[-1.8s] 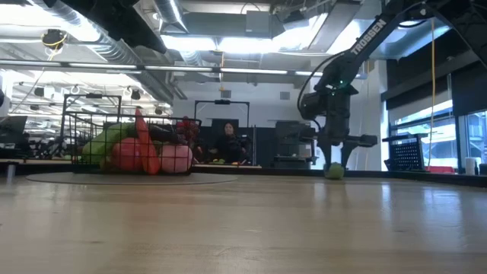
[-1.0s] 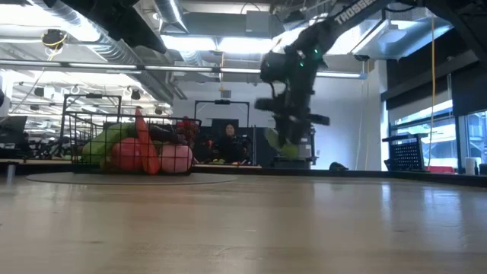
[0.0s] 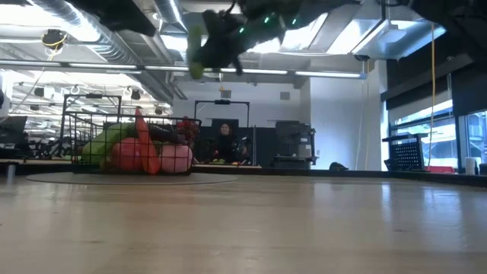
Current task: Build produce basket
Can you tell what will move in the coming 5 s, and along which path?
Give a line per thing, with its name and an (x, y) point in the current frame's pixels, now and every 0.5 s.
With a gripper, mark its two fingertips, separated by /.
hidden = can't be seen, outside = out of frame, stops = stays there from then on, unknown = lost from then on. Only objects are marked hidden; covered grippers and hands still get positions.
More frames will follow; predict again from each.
green cucumber: (196, 53) (172, 79) (173, 91) (168, 89) (156, 74) (148, 68) (145, 67) (143, 67) (142, 67) (125, 74) (113, 91)
robot's left gripper: (155, 32)/(156, 29) (143, 21)/(145, 17) (142, 26)/(143, 23) (137, 36)/(141, 35) (141, 36)/(144, 34) (150, 42)/(153, 39) (156, 44)/(159, 41) (159, 42)/(161, 41) (157, 44)/(158, 43) (141, 53)/(144, 54) (129, 74)/(133, 76)
robot's right gripper: (194, 61)/(198, 66) (167, 85)/(171, 89) (167, 100)/(172, 104) (162, 96)/(166, 100) (151, 86)/(155, 90) (141, 78)/(145, 81) (137, 76)/(141, 79) (137, 73)/(141, 77) (137, 68)/(144, 75) (147, 68)/(155, 73) (153, 45)/(160, 52)

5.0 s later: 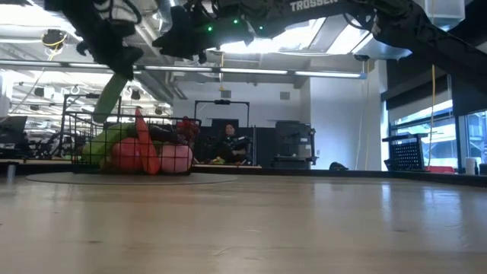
green cucumber: (113, 91) (108, 111) (107, 120) (111, 130) stops
robot's left gripper: (129, 74)/(133, 76) (128, 96)/(132, 98) (128, 103)/(135, 107) (127, 101)/(134, 105) (137, 103)/(141, 104) (146, 60)/(146, 60) (120, 16)/(120, 16) outside (61, 9)/(61, 9) outside (105, 9)/(105, 9)
robot's right gripper: (153, 45)/(160, 52) (152, 38)/(159, 46) (154, 37)/(160, 45) (165, 31)/(171, 40) (179, 11)/(184, 20) outside outside outside outside outside (426, 6)/(426, 6)

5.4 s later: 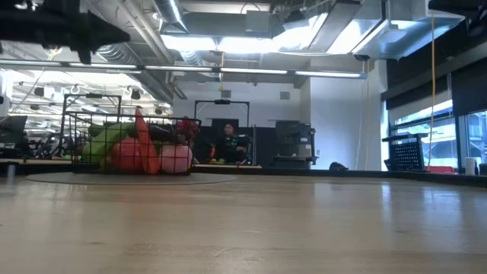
robot's left gripper: (128, 33)/(128, 33) (133, 63)/(133, 63) (122, 58)/(122, 58) (112, 53)/(112, 53) (115, 55)/(115, 55) stops
robot's right gripper: (427, 4)/(427, 4) (421, 4)/(421, 4) (398, 21)/(398, 21) (393, 51)/(393, 51) (387, 61)/(387, 61) stops

